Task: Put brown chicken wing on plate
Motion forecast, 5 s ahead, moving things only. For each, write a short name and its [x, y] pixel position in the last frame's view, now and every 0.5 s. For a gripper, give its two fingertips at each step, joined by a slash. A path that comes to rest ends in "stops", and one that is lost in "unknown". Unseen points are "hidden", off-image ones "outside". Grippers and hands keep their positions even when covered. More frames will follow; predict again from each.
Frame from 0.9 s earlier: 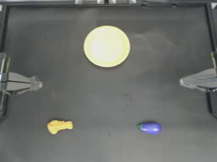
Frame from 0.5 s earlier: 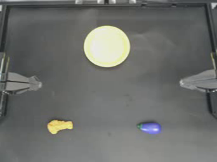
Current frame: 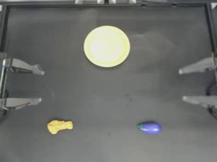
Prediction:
brown chicken wing: [60, 126] [60, 126] [60, 126] [60, 126] [60, 126] [60, 126] [60, 126] [61, 127] [70, 96] [85, 74] [101, 55]
left gripper: [44, 73]/[41, 100] [44, 78]/[42, 103] [50, 90]/[49, 113] [54, 101]/[54, 123] [58, 110]/[56, 130] [61, 115]/[58, 134] [62, 117]/[59, 135] [62, 121]/[60, 132] [69, 90]/[69, 102] [85, 69]/[85, 81] [100, 50]/[102, 60]
right gripper: [179, 72]/[183, 98] [179, 70]/[183, 98] [181, 70]/[186, 98] [182, 71]/[186, 98] [181, 72]/[185, 98] [180, 72]/[184, 98] [179, 72]/[183, 98] [179, 72]/[183, 98] [178, 72]/[181, 99] [176, 72]/[179, 98] [174, 72]/[178, 98]

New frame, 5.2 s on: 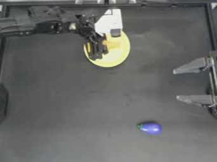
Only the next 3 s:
left gripper: [108, 40]/[110, 50] [106, 39]/[108, 49] [105, 40]/[107, 49] [105, 38]/[107, 51] [105, 32]/[108, 48] [103, 29]/[106, 49] [97, 38]/[100, 60]

